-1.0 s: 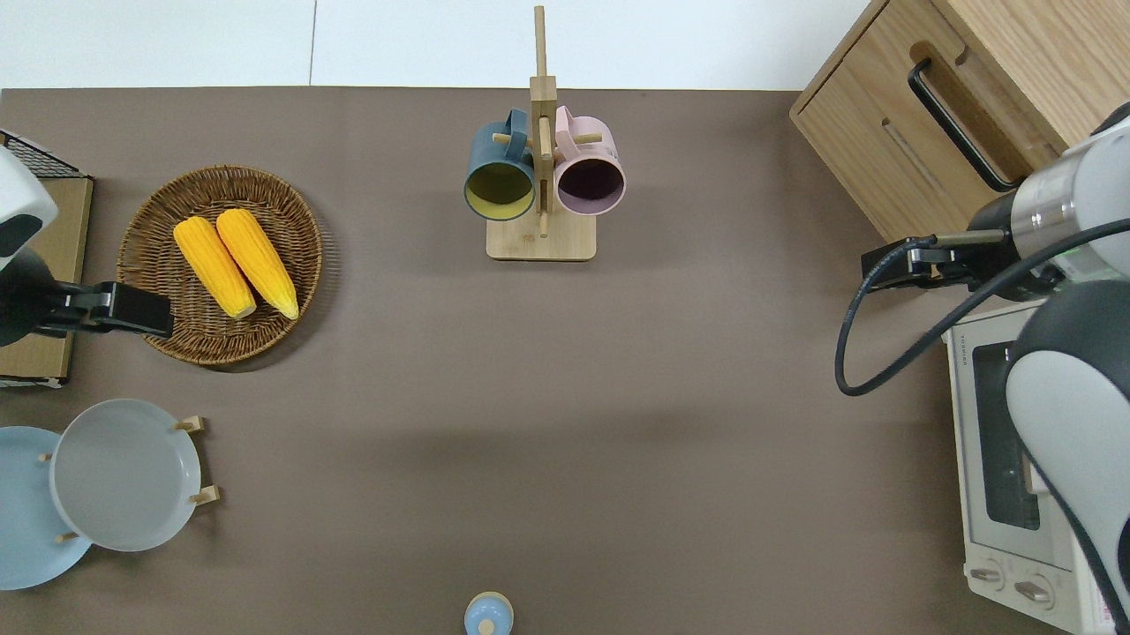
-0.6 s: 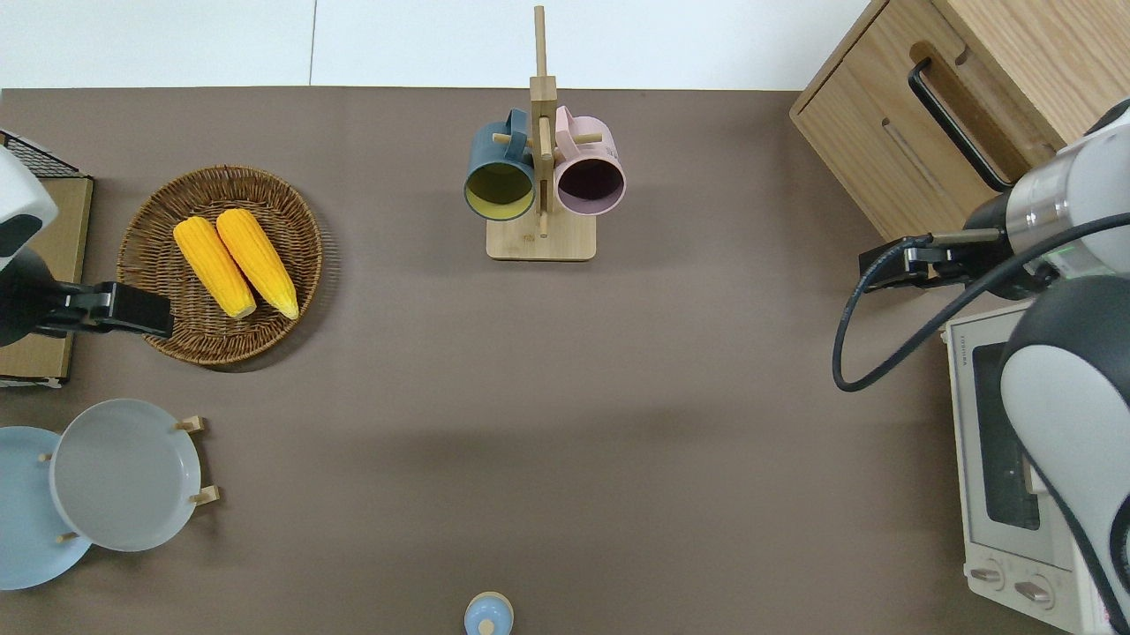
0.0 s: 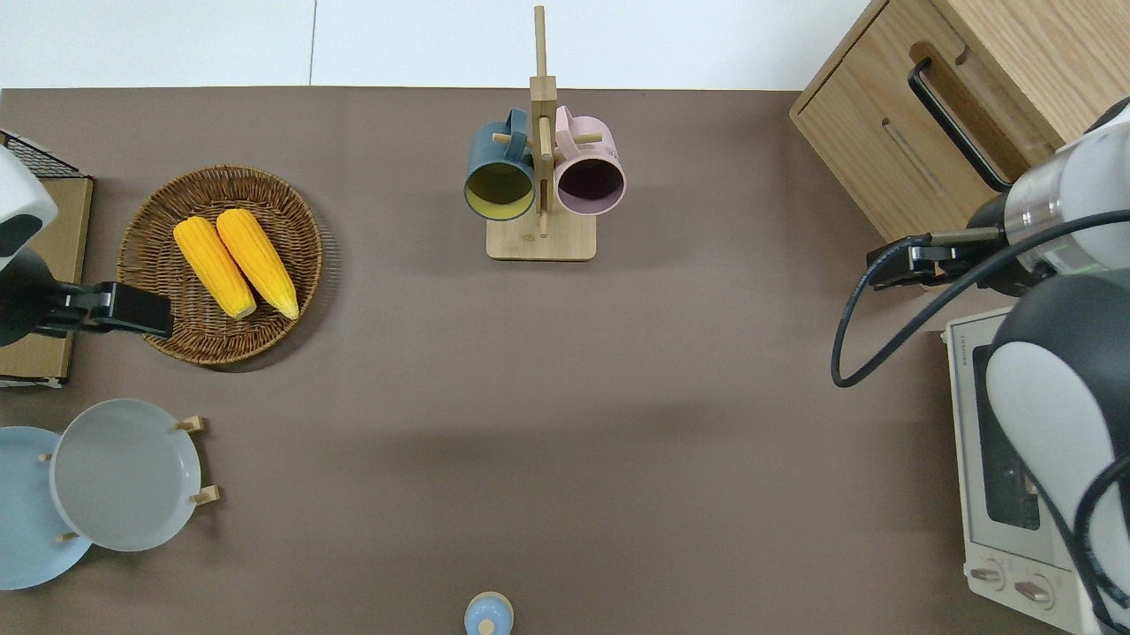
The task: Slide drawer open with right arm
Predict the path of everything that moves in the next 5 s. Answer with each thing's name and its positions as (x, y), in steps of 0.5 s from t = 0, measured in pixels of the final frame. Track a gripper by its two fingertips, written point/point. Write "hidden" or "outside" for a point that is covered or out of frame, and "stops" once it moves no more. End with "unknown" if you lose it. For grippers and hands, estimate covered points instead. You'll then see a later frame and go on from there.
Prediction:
wooden drawer with black handle: (1079, 63) (1079, 63) (1079, 63) (1079, 63) (1079, 63) (1079, 63) (1079, 63) (1079, 63) (1075, 66) (1058, 76) (997, 112)
robot's right gripper: (980, 276)/(884, 279) (988, 254)/(883, 275) (997, 208)/(896, 248) (951, 181)/(876, 223) (942, 140)/(885, 181) (965, 113)/(912, 150) (994, 96)/(941, 134) (977, 102)/(957, 117) (970, 107)/(960, 114) (946, 120)/(937, 127) (885, 161)/(877, 167)

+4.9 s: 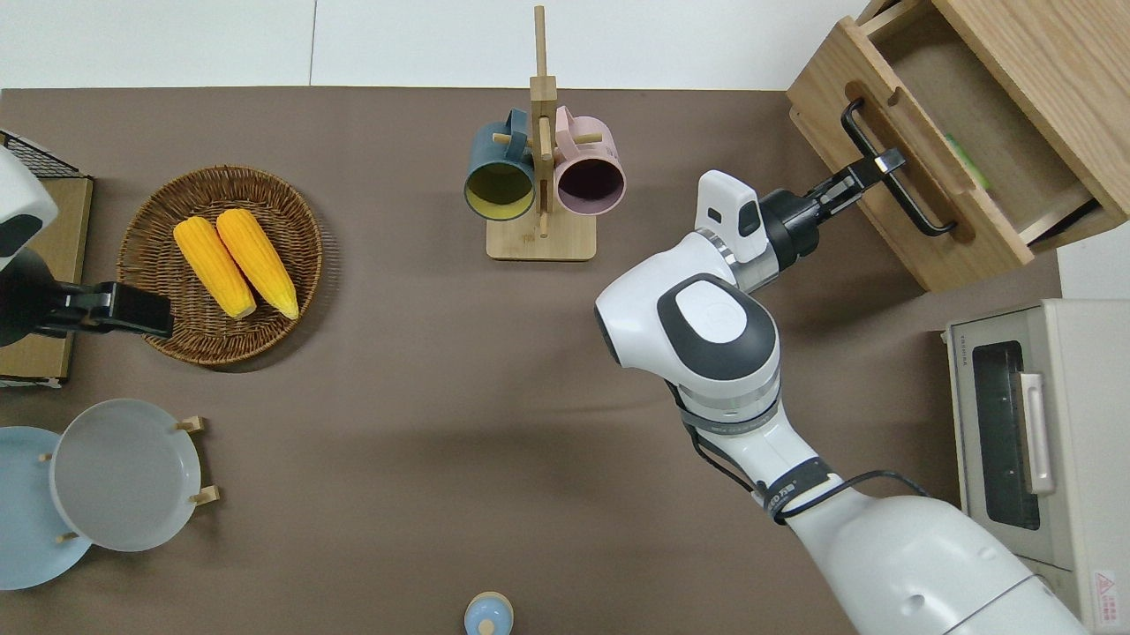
wooden drawer with black handle: (1015, 101) (947, 144) (907, 168) (896, 175) stops
robot's right gripper: (902, 149)/(894, 156) (825, 200)/(819, 205) (776, 232)/(770, 237) (770, 236)/(764, 241) (767, 237)/(760, 243) (758, 236)/(733, 259) (752, 245)/(721, 269) (707, 269)/(651, 296) (809, 278)/(711, 307) (963, 275)/(860, 293) (1006, 268)/(914, 280)

